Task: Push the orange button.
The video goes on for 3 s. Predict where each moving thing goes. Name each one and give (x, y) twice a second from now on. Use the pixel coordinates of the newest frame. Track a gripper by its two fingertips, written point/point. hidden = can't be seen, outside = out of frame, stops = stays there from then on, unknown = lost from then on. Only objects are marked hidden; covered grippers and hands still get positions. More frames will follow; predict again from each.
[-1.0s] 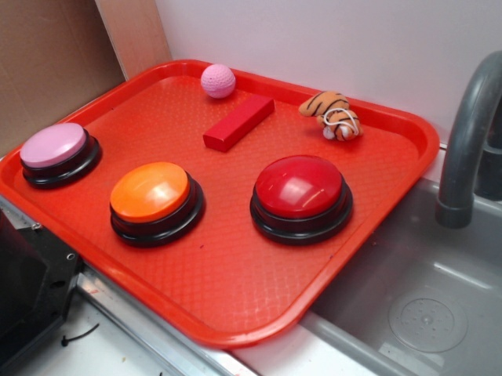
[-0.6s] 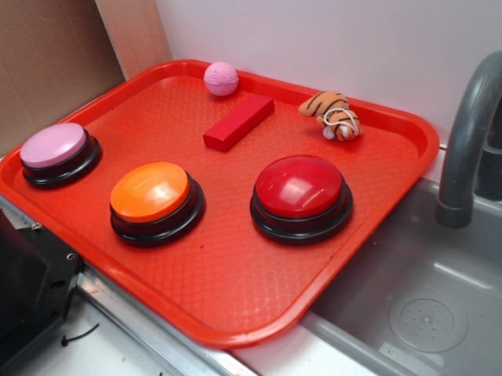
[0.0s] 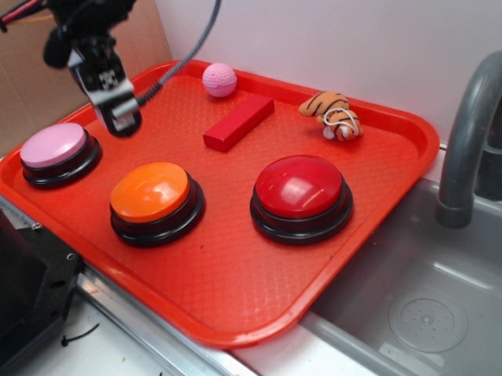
orange button with black base: (157, 204) (157, 204) (152, 206) (141, 211) stops
robot's right gripper: (108, 94)/(130, 123) (147, 142)/(165, 175) (178, 170)/(195, 207) (159, 168)/(174, 204) (143, 142)/(161, 177) (130, 128)/(147, 163) (119, 116)/(138, 151)

